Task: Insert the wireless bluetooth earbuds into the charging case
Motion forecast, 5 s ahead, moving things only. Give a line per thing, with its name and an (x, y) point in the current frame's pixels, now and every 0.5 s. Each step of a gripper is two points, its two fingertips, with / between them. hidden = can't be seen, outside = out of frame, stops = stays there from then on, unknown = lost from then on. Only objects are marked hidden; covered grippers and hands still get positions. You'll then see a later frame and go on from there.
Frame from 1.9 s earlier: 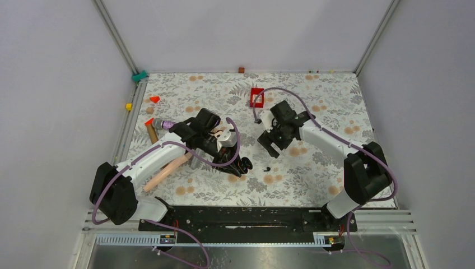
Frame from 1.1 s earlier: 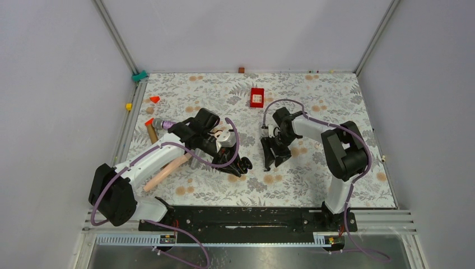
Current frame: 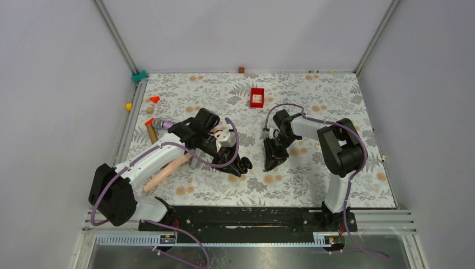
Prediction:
black earbud: (267, 169) (268, 167) (271, 147) (276, 136) hidden hidden hidden hidden hidden hidden hidden
black charging case: (246, 163) (246, 163) (246, 162) (249, 159) (250, 156) (251, 154) (249, 152) (248, 150) stops
robot's left gripper: (244, 170)/(242, 175) (244, 170)/(242, 175) (244, 170)/(242, 175) (246, 167)/(244, 172) (250, 160)/(249, 165) (253, 157)/(252, 162) (254, 154)/(254, 158) (255, 153)/(254, 157) stops
robot's right gripper: (266, 169)/(270, 169) (267, 169)/(269, 169) (270, 147)/(272, 147) (285, 131)/(287, 128) (271, 144)/(272, 141) (263, 150)/(264, 147) (261, 149)/(262, 146) (260, 148)/(261, 144) stops

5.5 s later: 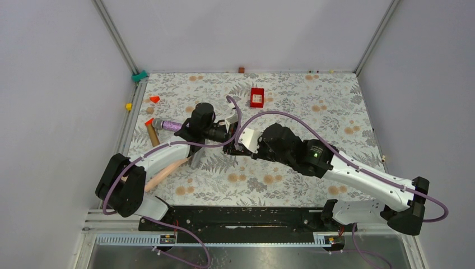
robot's left gripper: (254, 150)/(253, 153) (253, 151)/(252, 154) (251, 148)/(250, 151) (251, 148)/(250, 151) (251, 148)/(250, 151) (251, 146)/(250, 149) (251, 146)/(249, 149) (250, 153)/(249, 157) (248, 156)/(247, 161) (248, 158)/(247, 162) (248, 160)/(247, 165)
robot's right gripper: (258, 145)/(259, 142) (257, 146)/(258, 143) (256, 144)/(257, 141) (254, 144)/(256, 140) (254, 144)/(255, 141) (250, 150)/(254, 139) (261, 138)/(273, 118) (260, 136)/(275, 116) (265, 129)/(283, 111) (256, 139)/(270, 120) (252, 147)/(264, 126)

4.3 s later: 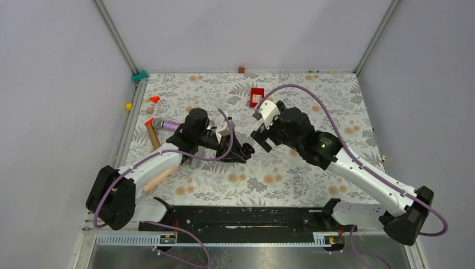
black charging case: (247, 149) (248, 153) (246, 156) (248, 151) (249, 146) (251, 139) (252, 128) (249, 123) (248, 121) stops
robot's left gripper: (248, 157)/(247, 161) (248, 160)/(247, 165) (248, 160)/(247, 165) (248, 161)/(247, 165) (251, 153)/(250, 158) (251, 141)/(252, 144) (250, 131)/(252, 134) (252, 127)/(255, 129) (249, 130)/(252, 130) (249, 130)/(252, 129) (248, 130)/(255, 128)
robot's right gripper: (259, 136)/(274, 117) (253, 144)/(266, 124) (251, 152)/(262, 131) (252, 156)/(261, 134) (261, 147)/(273, 126) (270, 133)/(286, 116) (273, 129)/(290, 113) stops

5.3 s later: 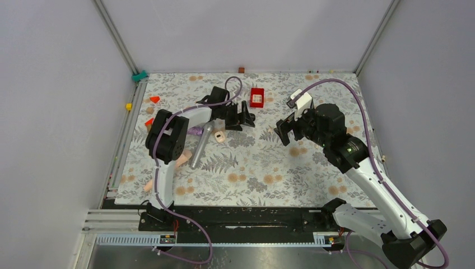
robot's left gripper: (242, 129)/(254, 125) (213, 105)/(224, 106) (185, 114)/(194, 112) (186, 113)/(194, 111) (186, 113)/(193, 111) (185, 113)/(192, 111) (185, 113)/(192, 111) (196, 115)/(204, 114) (209, 77)/(221, 89) (229, 93)/(239, 102) (241, 109)/(248, 121)
robot's right gripper: (275, 128)/(293, 113) (256, 128)/(271, 115) (222, 129)/(235, 122) (216, 138)/(228, 133) (215, 142)/(228, 136) (217, 141)/(227, 135) (217, 142)/(225, 137) (239, 135)/(245, 126) (263, 131)/(269, 119) (267, 134)/(273, 122) (268, 137)/(274, 124)

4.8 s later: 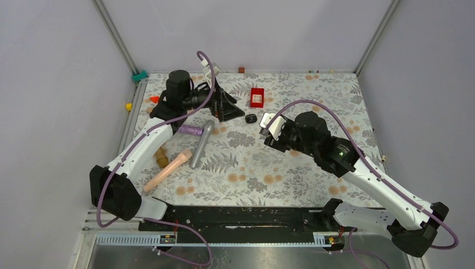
robot's left gripper: (237, 102)/(245, 113) (253, 120)/(256, 132) (260, 127)/(264, 135) (265, 132)/(266, 138) (266, 136)/(267, 138) (264, 141)/(264, 144) (257, 147)/(256, 151) (257, 149)/(256, 153) (257, 150)/(256, 153) (262, 143)/(259, 154) (263, 143)/(262, 149)
robot's right gripper: (268, 136)/(274, 124) (267, 137)/(272, 125) (265, 142)/(269, 129) (264, 140)/(268, 127) (263, 142)/(269, 126) (265, 147)/(274, 122) (262, 154)/(266, 134) (257, 153)/(258, 144) (258, 150)/(258, 146) (263, 144)/(264, 139) (261, 142)/(263, 138)

